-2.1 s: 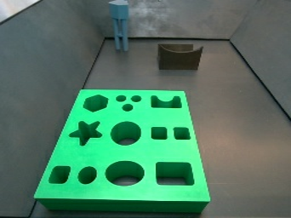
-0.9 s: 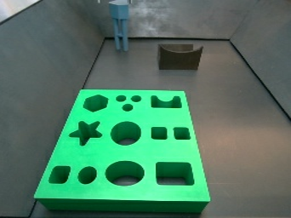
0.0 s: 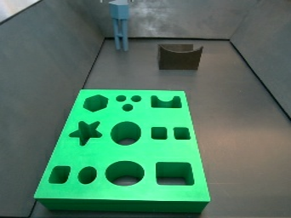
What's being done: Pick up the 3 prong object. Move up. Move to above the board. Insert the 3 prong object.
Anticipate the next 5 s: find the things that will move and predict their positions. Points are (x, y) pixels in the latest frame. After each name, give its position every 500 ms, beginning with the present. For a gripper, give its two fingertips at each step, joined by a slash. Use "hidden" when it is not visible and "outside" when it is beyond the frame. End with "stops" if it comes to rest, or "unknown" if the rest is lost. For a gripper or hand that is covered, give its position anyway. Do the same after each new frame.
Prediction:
blue three-prong object: (120, 24) (120, 24) (120, 24) (120, 24) (117, 24) (117, 24) (121, 18) (126, 10) (131, 2) hidden hidden
gripper: (132, 2)/(105, 3) (131, 2)/(105, 4) (131, 7)/(106, 9) (132, 14)/(107, 16) (123, 15)/(112, 16) (123, 14)/(112, 15) (122, 6)/(111, 7) outside outside outside outside

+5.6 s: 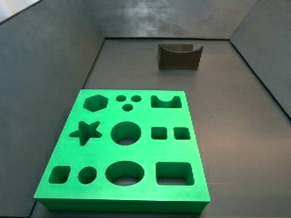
blue three-prong object: hidden hidden (132, 0) (134, 0) (135, 0) (135, 5) (133, 14) (131, 24) (130, 39) (127, 51) (126, 59)
gripper: outside outside outside outside outside outside outside outside (138, 23)/(118, 19) (136, 38)/(116, 35) (134, 43)/(114, 40)

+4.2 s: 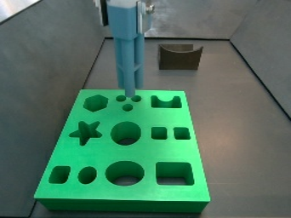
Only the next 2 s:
blue three-prong object: (128, 46) (127, 54) (125, 61) (123, 68) (122, 77)
gripper: (136, 31)/(117, 27) (135, 42)/(116, 38) (133, 44)/(114, 40) (131, 53)/(113, 50) (127, 62)/(108, 58)

